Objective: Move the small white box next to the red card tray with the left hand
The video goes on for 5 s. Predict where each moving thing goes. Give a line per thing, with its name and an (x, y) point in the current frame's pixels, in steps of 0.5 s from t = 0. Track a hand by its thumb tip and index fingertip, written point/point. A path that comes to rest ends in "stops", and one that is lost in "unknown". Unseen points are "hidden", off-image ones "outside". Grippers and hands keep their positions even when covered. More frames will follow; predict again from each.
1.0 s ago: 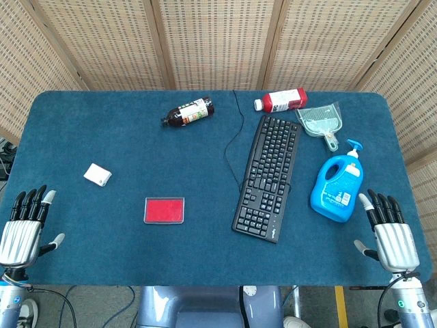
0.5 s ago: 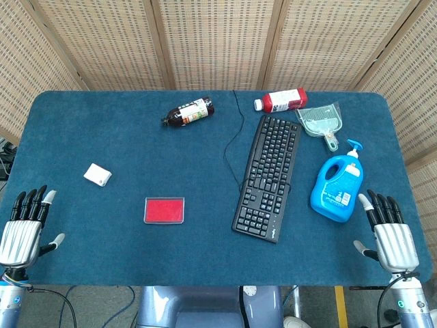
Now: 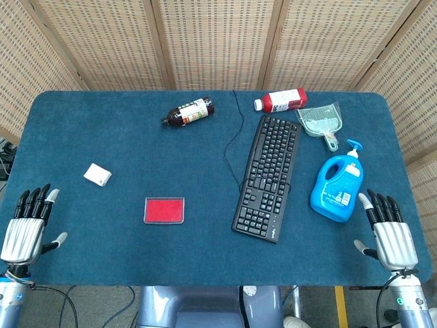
small white box: (98, 175) (98, 175) (98, 175) (98, 175) (98, 175) (98, 176) (98, 180) (102, 183) (111, 199) (110, 209) (125, 210)
left robot hand: (66, 234)/(58, 190) (66, 215)/(64, 171) (72, 196)/(81, 155) (85, 190)/(97, 152) (92, 189)/(103, 156) (95, 189)/(105, 160) (96, 190)/(102, 168) (100, 193)/(107, 171) (109, 209)/(116, 187) (108, 220)/(113, 197) (124, 221)/(128, 197)
right robot hand: (355, 241)/(360, 194) (356, 241)/(360, 194) (357, 240)/(363, 192) (357, 239)/(363, 192) (358, 239)/(364, 191) (358, 238)/(364, 191) (357, 238)/(363, 191) (357, 238)/(364, 191) (358, 239)/(365, 191) stops

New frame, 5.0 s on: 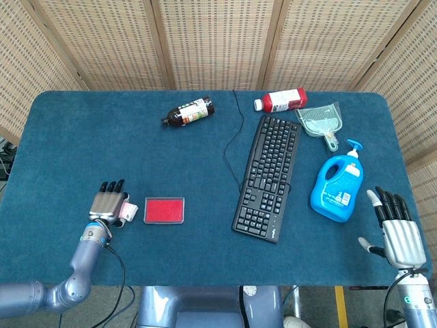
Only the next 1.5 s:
small white box: (125, 210) (132, 208) stops
left robot hand: (124, 221)/(128, 197) (131, 219)/(135, 195) (138, 220)/(143, 184) (129, 218)/(130, 176)

